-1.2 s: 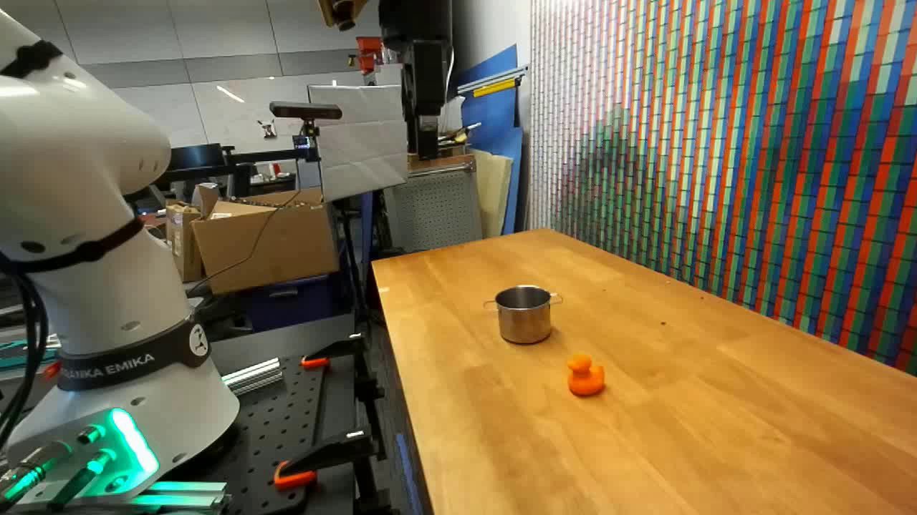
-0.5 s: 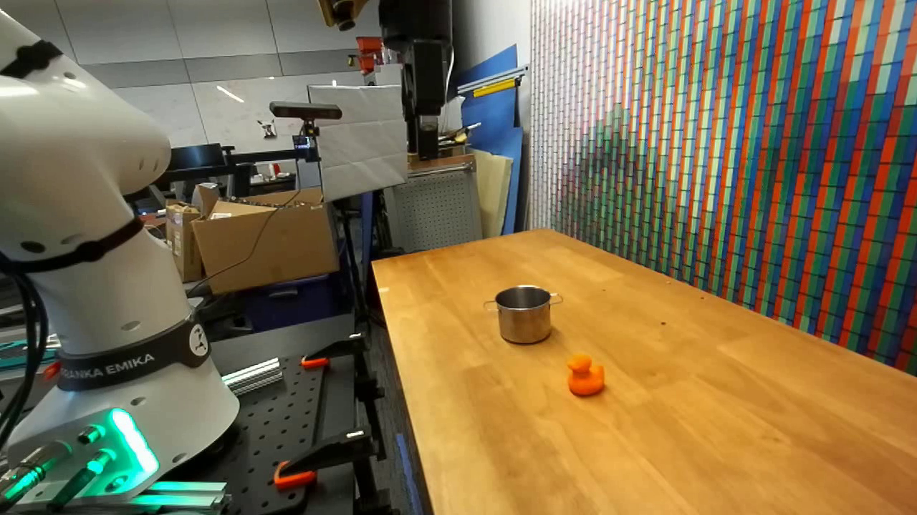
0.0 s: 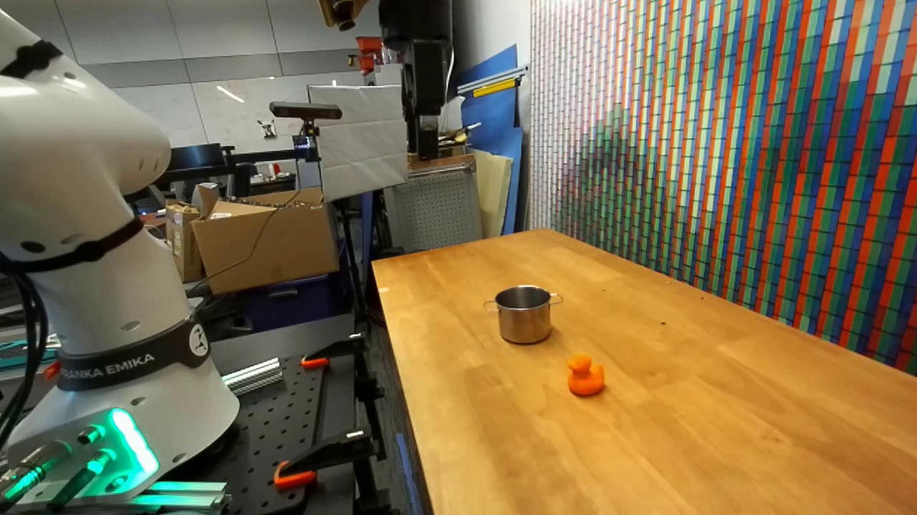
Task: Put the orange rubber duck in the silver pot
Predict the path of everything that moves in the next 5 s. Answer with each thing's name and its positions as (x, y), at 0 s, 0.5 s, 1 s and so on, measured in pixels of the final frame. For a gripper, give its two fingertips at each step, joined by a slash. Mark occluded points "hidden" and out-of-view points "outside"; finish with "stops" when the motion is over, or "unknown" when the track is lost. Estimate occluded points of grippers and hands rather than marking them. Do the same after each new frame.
orange rubber duck: (585, 376) (585, 376) (585, 376) (585, 376) (585, 376) (585, 376) (585, 376) (585, 376) (586, 371) (575, 337) (541, 293)
gripper: (428, 153)/(418, 153) (434, 154)/(421, 154) (507, 170)/(478, 174) (613, 235)/(569, 226) (640, 356)/(591, 321) (601, 424)/(559, 380) (583, 406)/(543, 370) (609, 392)/(574, 368) (604, 393)/(584, 378) (599, 344)/(583, 330) (555, 295)/(543, 283)

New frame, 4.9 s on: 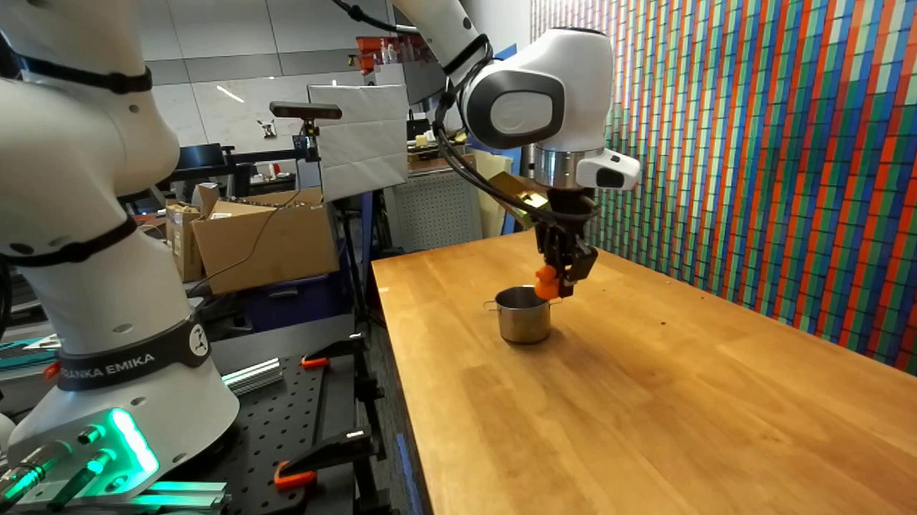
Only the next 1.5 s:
orange rubber duck: (549, 283) (523, 318) hidden hidden
gripper: (565, 296)/(553, 284) (537, 304)/(523, 287) (555, 264)/(525, 248) (562, 254)/(532, 246)

